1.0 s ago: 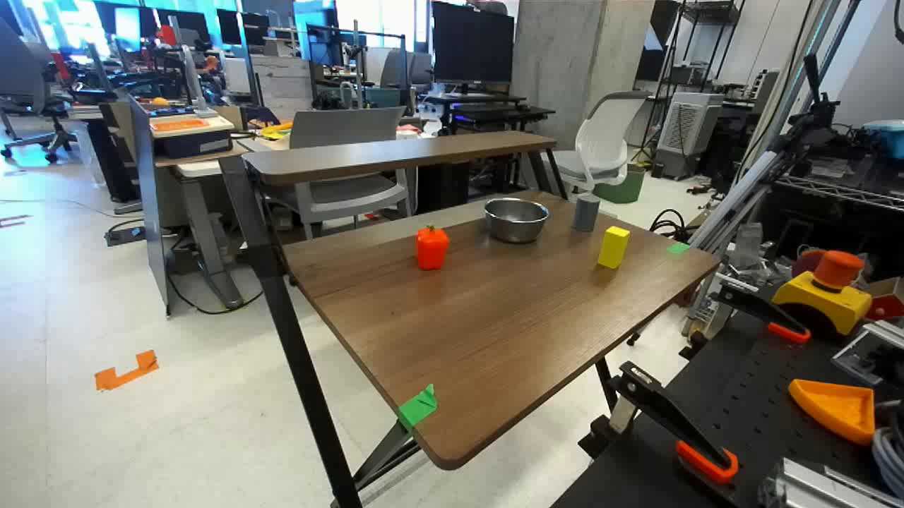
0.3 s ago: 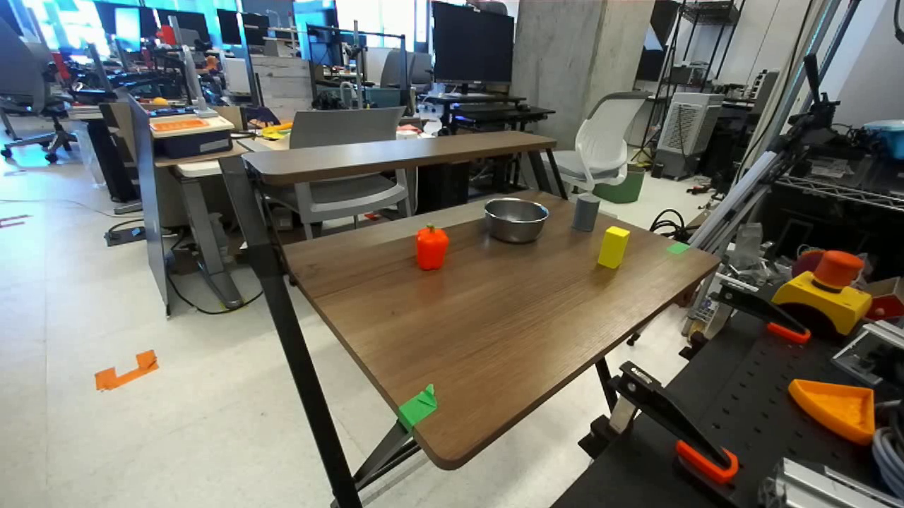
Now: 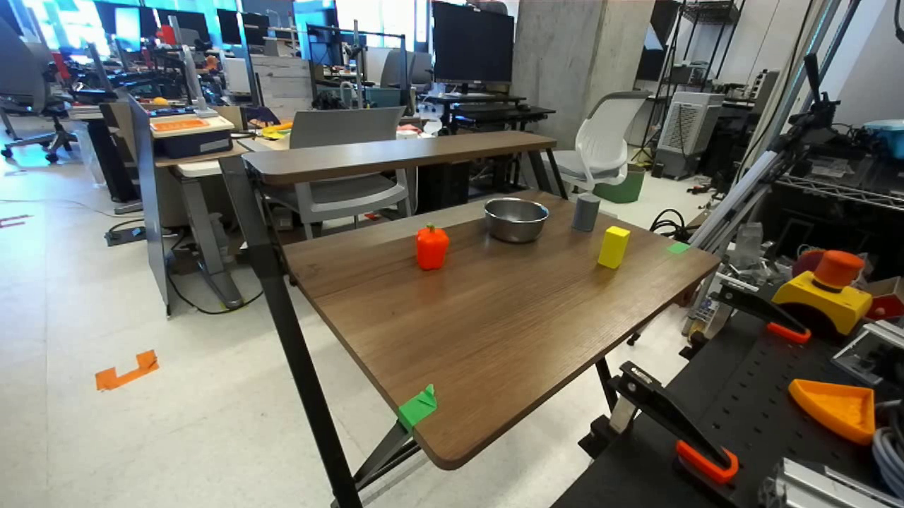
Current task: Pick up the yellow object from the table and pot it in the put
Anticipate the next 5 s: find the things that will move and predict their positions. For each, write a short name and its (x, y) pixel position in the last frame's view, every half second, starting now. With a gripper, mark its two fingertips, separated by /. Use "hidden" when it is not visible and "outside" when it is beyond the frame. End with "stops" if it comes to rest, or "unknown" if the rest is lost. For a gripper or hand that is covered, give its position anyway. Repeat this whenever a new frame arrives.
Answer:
yellow block: (613, 247) (613, 247) (613, 247) (613, 247) (613, 247) (613, 247) (601, 219) (566, 171) (542, 171) (530, 197) (525, 214)
gripper: outside (679, 71)/(643, 60) (635, 157)/(598, 162) (632, 206)/(599, 221) (630, 228)/(600, 247) (617, 242)/(599, 254) (602, 213)/(590, 218) (567, 162)/(553, 164) (543, 162)/(529, 165) (533, 192)/(518, 195) (527, 207)/(512, 211)

